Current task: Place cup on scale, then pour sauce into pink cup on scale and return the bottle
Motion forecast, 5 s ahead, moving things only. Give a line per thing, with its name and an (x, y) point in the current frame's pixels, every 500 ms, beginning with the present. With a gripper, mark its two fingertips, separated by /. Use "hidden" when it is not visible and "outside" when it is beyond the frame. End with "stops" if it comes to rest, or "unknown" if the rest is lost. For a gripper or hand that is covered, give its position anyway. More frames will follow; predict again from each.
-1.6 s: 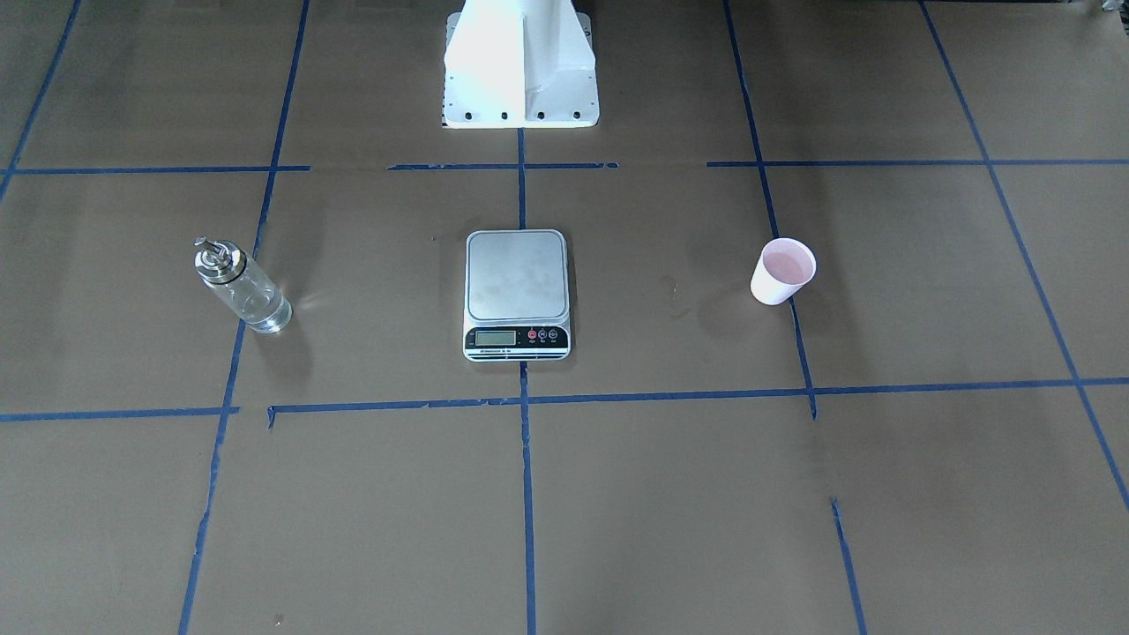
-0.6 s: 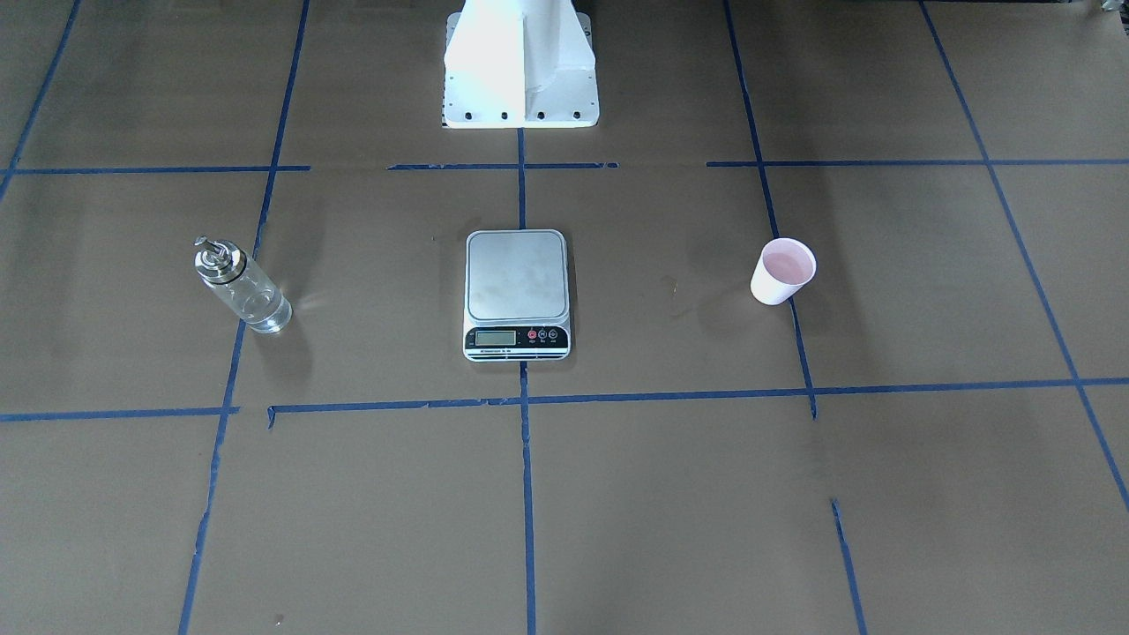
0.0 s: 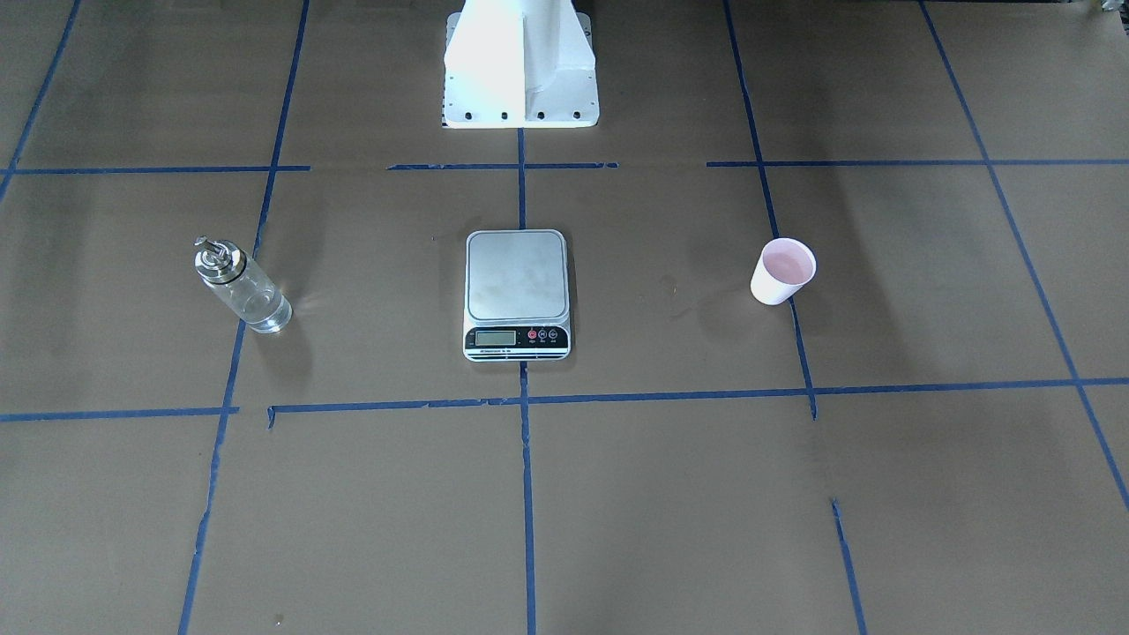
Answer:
pink plastic cup: (781, 272) (781, 272) (781, 272) (781, 272) (781, 272) (781, 271) (779, 271) (778, 270) (726, 279) (662, 286) (571, 278)
robot's left gripper: outside outside outside (1048, 291)/(981, 253) (886, 280)/(831, 263) (861, 275)/(815, 268) (836, 275)/(797, 269) (813, 274)/(802, 272) (788, 280)/(786, 280) (692, 288)/(690, 287) (594, 274)/(593, 274)

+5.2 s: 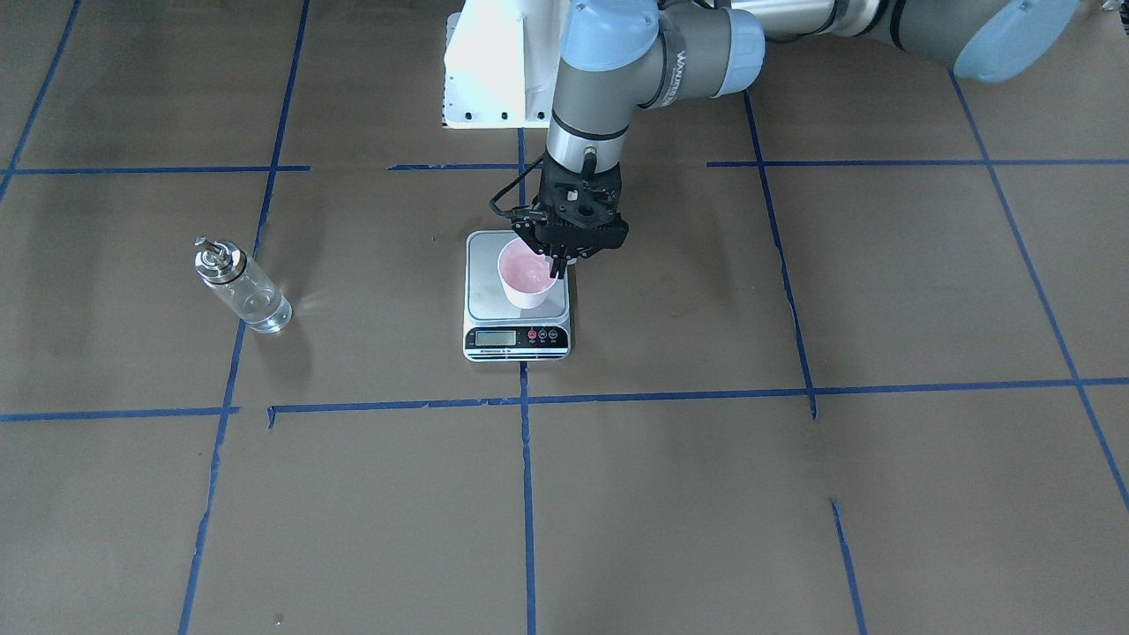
robot's left gripper: (559, 274)/(557, 274) (541, 264)/(539, 264) (550, 263)/(529, 261) (596, 244)/(530, 233) (775, 293)/(697, 275) outside/(1033, 295) outside outside outside outside outside
robot's right gripper: outside outside outside outside outside (175, 212)/(100, 225) (276, 176)/(206, 185) (314, 197)/(246, 202) (295, 238)/(232, 245) (288, 253)/(223, 259) (287, 265)/(220, 271)

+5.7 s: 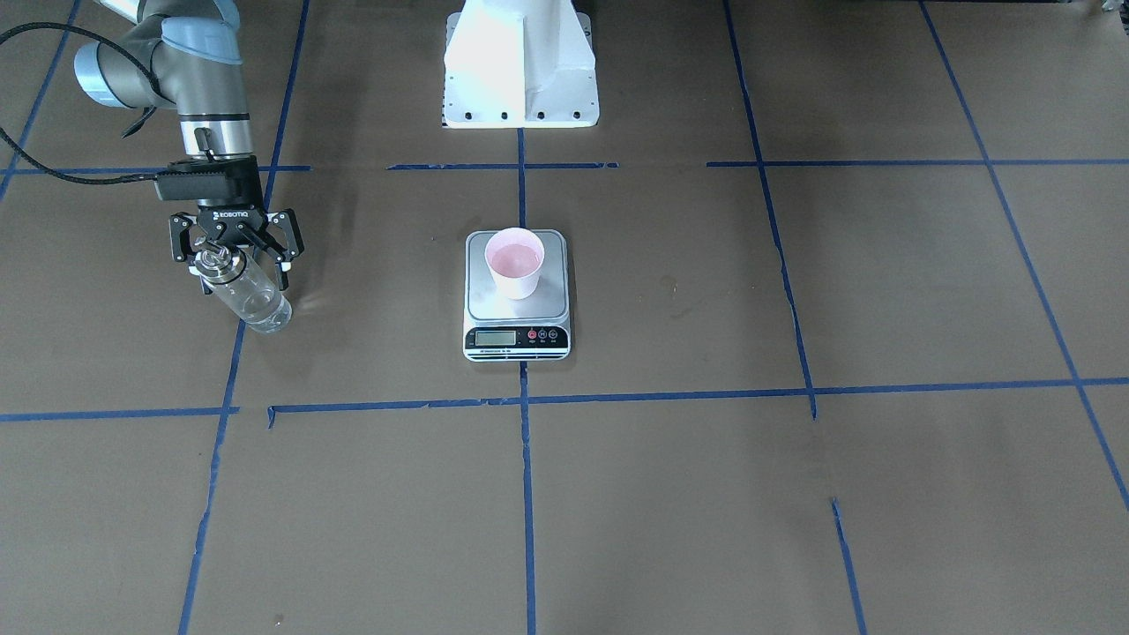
clear glass bottle with metal spout: (245, 288) (245, 286) (244, 285) (243, 284) (240, 283) (238, 282) (300, 284) (359, 286) (370, 288) (379, 288) (380, 283)
robot's right gripper: (282, 287)/(215, 291) (285, 296)/(219, 299) (276, 303)/(229, 306) (277, 299)/(228, 304) (263, 300)/(208, 307) (277, 299)/(219, 308) (320, 310)/(264, 318) (383, 306)/(344, 305) (383, 312)/(366, 302) (376, 310)/(374, 298) (372, 306)/(377, 291)

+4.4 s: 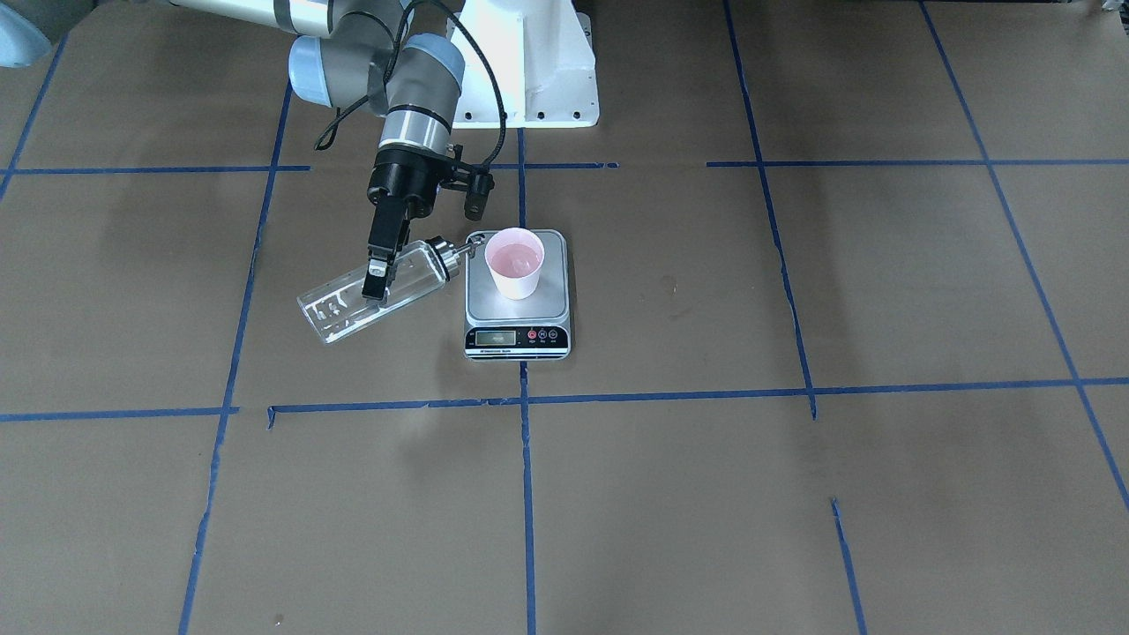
clear glass bottle with metal spout: (379, 289) (380, 284) (381, 279) (384, 277) (387, 275) (387, 275) (388, 275) (389, 274) (393, 271) (400, 267) (406, 261)
robot's right gripper: (377, 311)/(373, 299) (373, 307)/(376, 293) (374, 299)/(382, 283) (377, 296)/(386, 280) (378, 296)/(387, 279) (378, 295)/(387, 279) (379, 295)/(388, 278) (379, 295)/(388, 278) (384, 293)/(390, 276) (405, 294)/(393, 280) (423, 285)/(385, 280)

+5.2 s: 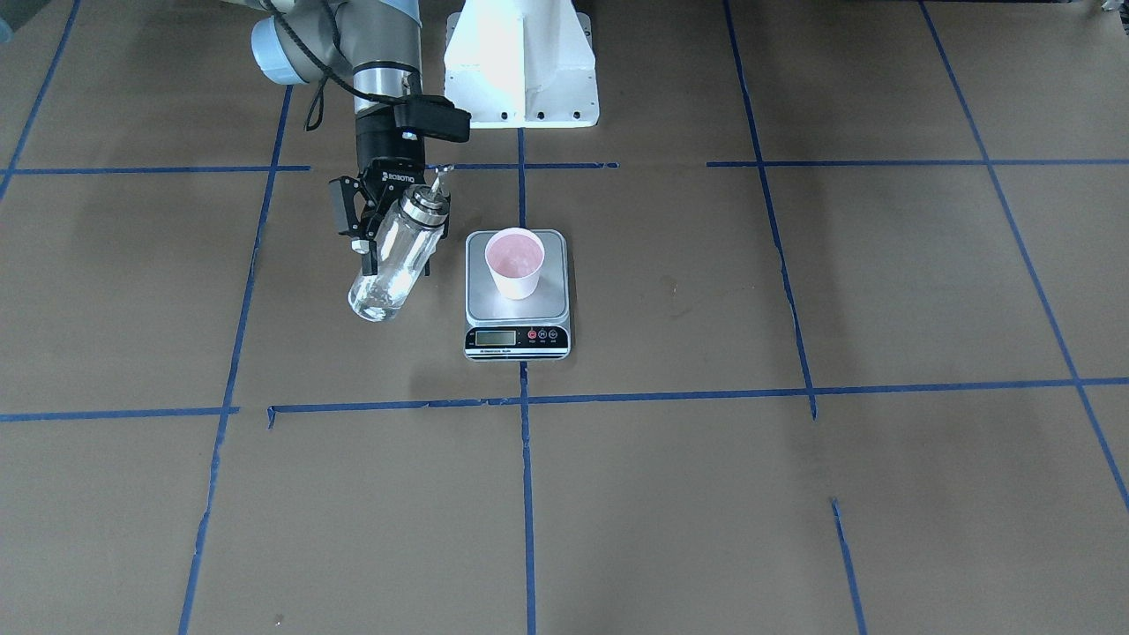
clear glass bottle with metal spout: (399, 252) (345, 259) (292, 266) (246, 273) (243, 280) (242, 284) stops
robot's right gripper: (420, 275)/(375, 275) (406, 275)/(357, 284) (318, 287)/(270, 296) (281, 290)/(234, 297) (275, 298)/(228, 304) (275, 300)/(228, 306) (275, 302)/(228, 308) (284, 295)/(218, 303) (283, 294)/(216, 302) (289, 282)/(224, 292) (265, 257)/(203, 271)

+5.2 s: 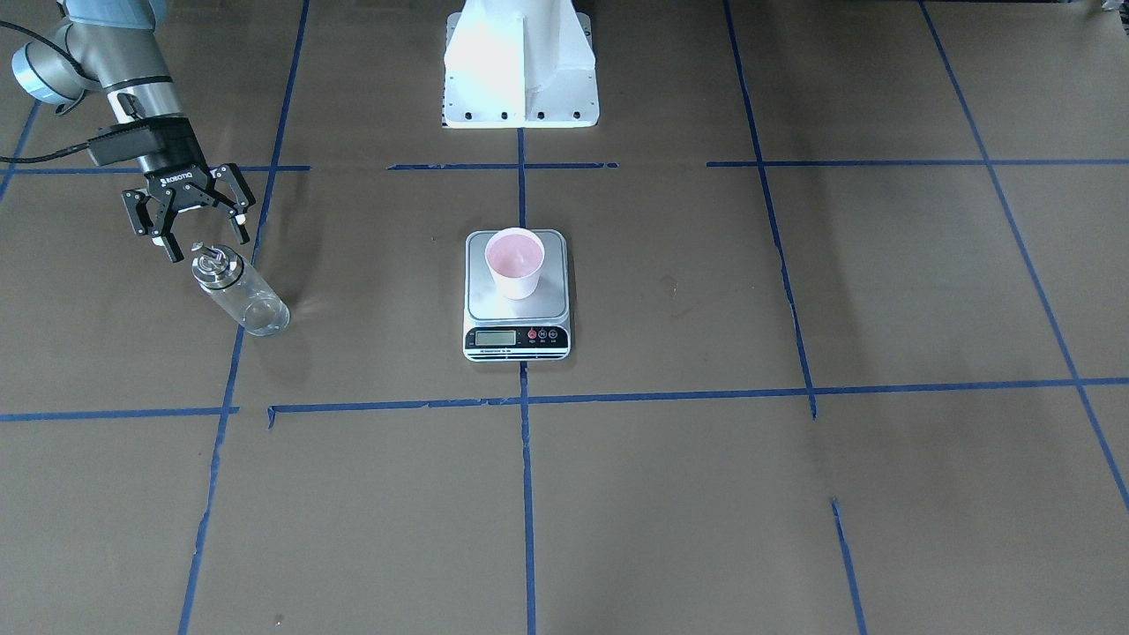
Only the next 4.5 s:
robot's right gripper: (244, 244)/(183, 260) (162, 269)/(93, 289) outside outside outside outside outside outside outside outside

